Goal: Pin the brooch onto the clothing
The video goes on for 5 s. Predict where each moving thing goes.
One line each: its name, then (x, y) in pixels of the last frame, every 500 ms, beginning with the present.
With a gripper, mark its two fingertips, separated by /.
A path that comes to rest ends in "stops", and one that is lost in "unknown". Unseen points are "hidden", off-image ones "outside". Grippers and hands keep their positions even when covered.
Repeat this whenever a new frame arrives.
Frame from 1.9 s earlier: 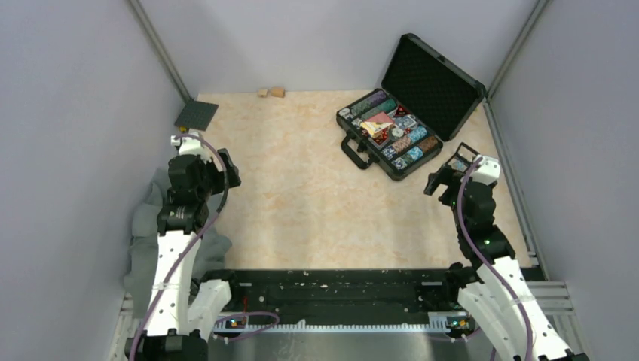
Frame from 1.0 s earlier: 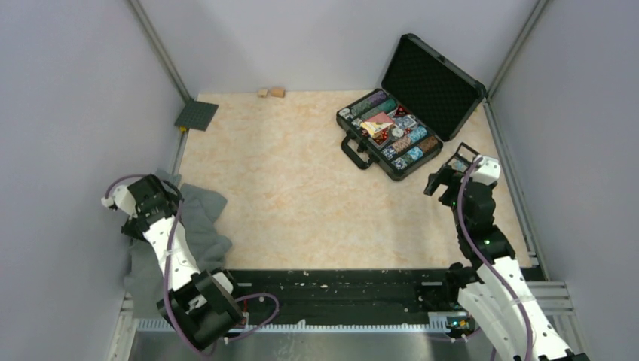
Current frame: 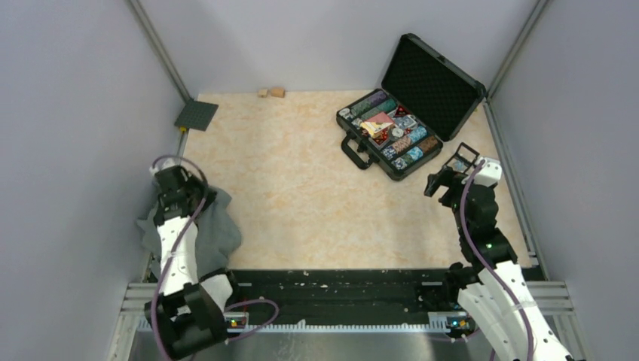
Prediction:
grey button-up shirt: (192, 231) (247, 217) (302, 203) (323, 201) (323, 201) (323, 201) (323, 201) (337, 190) (340, 194) stops
robot's left gripper: (216, 192)/(216, 192) (319, 154)/(319, 154) (280, 125)/(280, 125) (240, 175)/(264, 164) (262, 199)/(285, 189) (283, 177)/(310, 180) (276, 184)/(276, 184) (231, 159)/(233, 159) (226, 198)/(239, 186) (247, 219)/(254, 207) (249, 210)/(252, 199)
robot's right gripper: (431, 175)/(459, 184) (415, 179)/(441, 185) (409, 178)/(434, 183) (397, 192)/(419, 197) (378, 207)/(396, 211) (373, 206)/(389, 212) (381, 207)/(381, 207) (416, 175)/(416, 175) (414, 193)/(414, 193) stops

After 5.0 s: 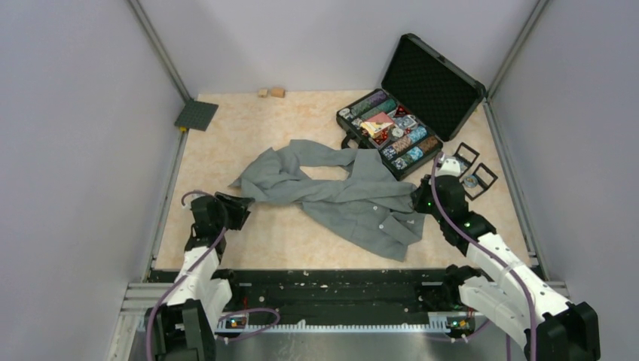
grey button-up shirt: (341, 196) (341, 196) (342, 195) (326, 153) (323, 170) (319, 197) (322, 209) (323, 210) (323, 210) (314, 207) (299, 206)
robot's left gripper: (248, 210)/(252, 199) (246, 207)/(249, 196) (244, 182)/(244, 182) (177, 111)/(177, 111) (113, 127)/(113, 127) (199, 119)/(199, 119) (217, 156)/(237, 143) (258, 181)/(278, 172) (280, 185)/(291, 179) (267, 184)/(275, 178) (252, 179)/(258, 172)
robot's right gripper: (413, 194)/(413, 194) (411, 194)/(411, 194) (411, 186)/(411, 186) (452, 116)/(452, 116) (518, 120)/(518, 120) (432, 102)/(432, 102) (383, 132)/(408, 132) (382, 170)/(406, 172) (372, 221)/(389, 222) (355, 224)/(371, 223) (331, 227)/(348, 225)

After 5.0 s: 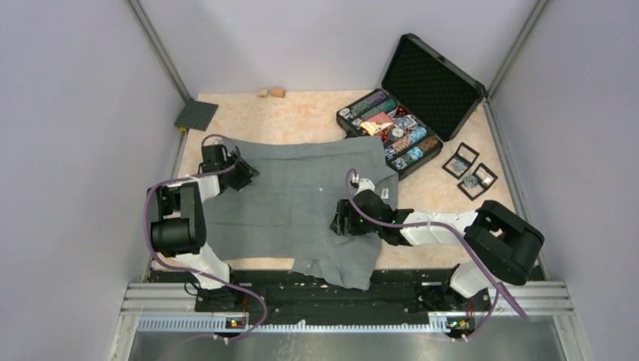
grey button-up shirt: (298, 205) (293, 206) (293, 206) (291, 208) (284, 213) stops
robot's left gripper: (250, 179)/(257, 172) (231, 184)/(242, 172) (279, 173)/(293, 165) (289, 203)/(302, 195) (276, 211)/(292, 203) (275, 206)/(290, 197) (270, 206)/(288, 198) (280, 214)/(297, 211) (297, 267)/(310, 265) (310, 286)/(314, 285) (309, 280)/(309, 280)
robot's right gripper: (331, 227)/(348, 225) (330, 229)/(352, 226) (348, 204)/(373, 201) (349, 212)/(369, 209) (336, 228)/(354, 223) (340, 217)/(360, 214) (340, 215)/(364, 209) (349, 234)/(370, 232) (344, 278)/(359, 277) (344, 281)/(347, 282) (361, 276)/(361, 276)

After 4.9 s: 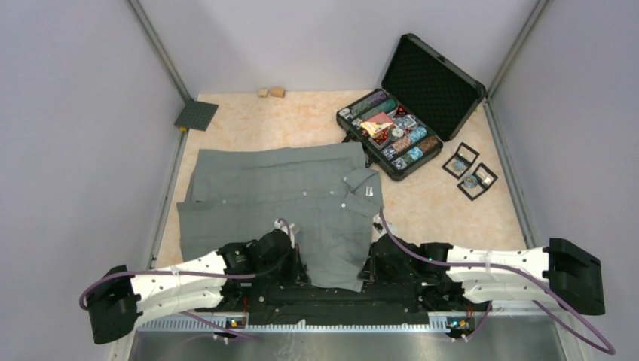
robot's left gripper: (309, 281)/(309, 281) (300, 269)/(318, 272) (290, 204)/(311, 205) (251, 181)/(275, 180) stops
robot's right gripper: (360, 276)/(360, 276) (354, 269)/(372, 267) (369, 215)/(395, 215) (418, 179)/(439, 183) (443, 171)/(458, 172) (448, 163)/(459, 162) (450, 161)/(460, 160) (450, 163)/(458, 161) (453, 163)/(458, 162) stops

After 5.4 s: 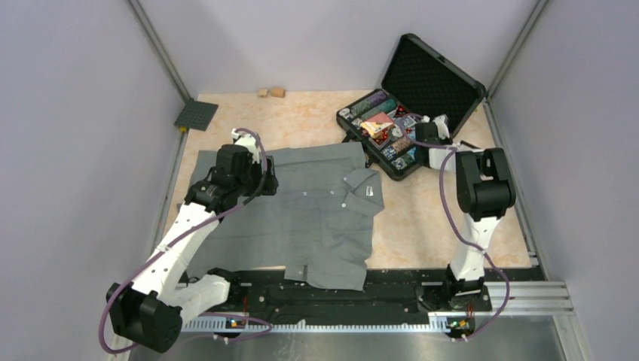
gold brooch: hidden hidden (399, 162) (382, 178) (364, 194) (356, 203) (355, 199) (353, 197) (353, 204) stops
robot's left gripper: (253, 183)/(276, 183) (260, 183)/(282, 186) (285, 181)/(302, 188) (329, 201)/(336, 213) (346, 200)/(349, 209) (352, 202)/(353, 205) (353, 203)/(353, 203) (350, 201)/(350, 201) (351, 207)/(351, 207) stops
robot's right gripper: (460, 161)/(460, 161) (458, 148)/(458, 148) (405, 159)/(405, 159) (370, 184)/(370, 184) (364, 192)/(364, 192) (362, 199)/(362, 199) (361, 201)/(362, 195) (361, 208)/(364, 191) (351, 208)/(351, 198) (353, 209)/(354, 202) (354, 205)/(354, 205)

